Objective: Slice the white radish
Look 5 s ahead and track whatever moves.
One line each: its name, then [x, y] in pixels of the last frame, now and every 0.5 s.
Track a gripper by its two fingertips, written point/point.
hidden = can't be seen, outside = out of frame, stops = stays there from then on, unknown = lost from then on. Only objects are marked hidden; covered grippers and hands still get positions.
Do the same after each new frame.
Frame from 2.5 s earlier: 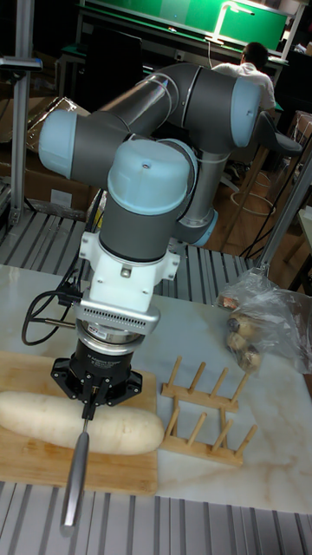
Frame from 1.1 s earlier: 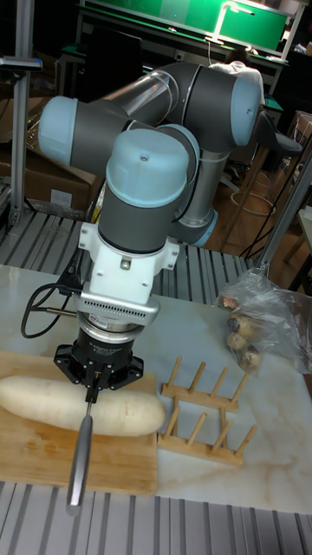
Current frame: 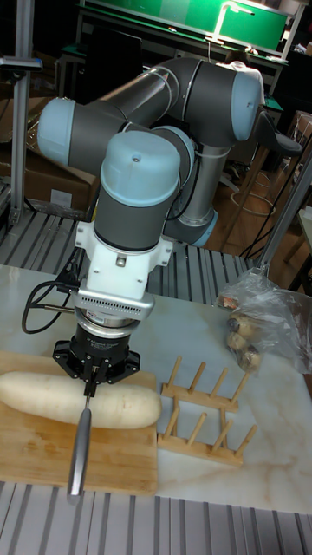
steel kitchen knife: [84, 425] [80, 448] [78, 460] [79, 460] [80, 459] [80, 456] [80, 452] [79, 452] [78, 454] [81, 447] [85, 438]
white radish: [79, 400] [79, 407] [79, 410] [79, 410] [79, 409] [78, 407] [77, 405] stops
black two-finger gripper: [86, 396]/[92, 396] [86, 395]/[95, 397] [86, 396]/[97, 398] [86, 400]/[95, 401] [86, 403]/[93, 404] [86, 401]/[92, 402] [86, 398]/[92, 400] [85, 397]/[94, 399] [84, 397]/[99, 399] [86, 386]/[94, 387] [87, 380]/[93, 381]

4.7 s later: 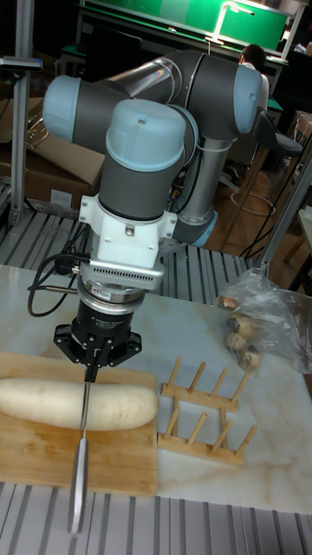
steel kitchen knife: [83, 445] [86, 437] [86, 437] [86, 436] [86, 436] [86, 435] [86, 434] stops
white radish: [77, 404] [77, 403] [78, 400] [78, 399] [78, 399] [78, 398] stops

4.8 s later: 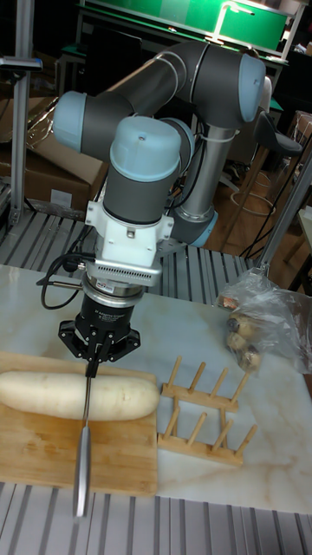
steel kitchen knife: [86, 432] [86, 432] [86, 431] [86, 429] [86, 427] [86, 424] stops

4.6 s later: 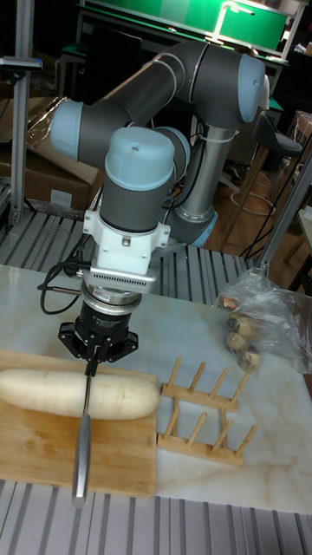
steel kitchen knife: [85, 425] [85, 423] [85, 422] [85, 421] [85, 421] [85, 421] [84, 421] [83, 421] stops

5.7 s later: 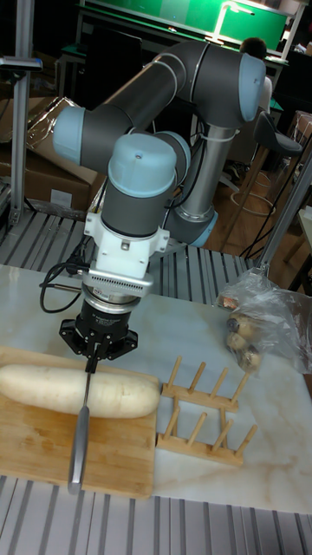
steel kitchen knife: [83, 418] [83, 418] [83, 418] [83, 418] [84, 420] [85, 422] [87, 423] [89, 425] [91, 429] [92, 433] [92, 433]
white radish: [78, 392] [78, 392] [78, 392] [78, 392] [78, 393] [78, 394] [78, 396] [79, 397] [80, 399] stops
black two-finger gripper: [88, 372]/[93, 373] [88, 372]/[93, 373] [87, 372]/[93, 373] [87, 372]/[93, 373] [87, 373]/[93, 374] [87, 374]/[93, 375] [87, 375]/[93, 376] [85, 375]/[97, 377] [81, 374]/[106, 375] [76, 373]/[115, 374] [80, 374]/[110, 376]

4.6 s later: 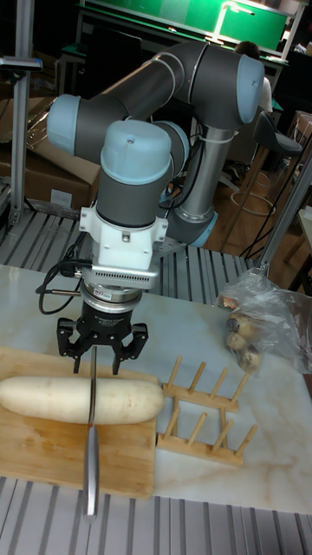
steel kitchen knife: [92, 433] [92, 433] [92, 433] [92, 432] [91, 430] [90, 428] [90, 426] [90, 425] [91, 426] stops
white radish: [80, 400] [80, 400] [80, 400] [81, 400] [81, 398] [82, 397] [82, 395] [83, 394] [85, 391] [86, 390] [87, 389]
black two-finger gripper: [76, 373]/[115, 374] [81, 375]/[109, 376] [85, 377]/[102, 379] [89, 377]/[99, 379] [91, 377]/[98, 378] [92, 377]/[98, 378] stops

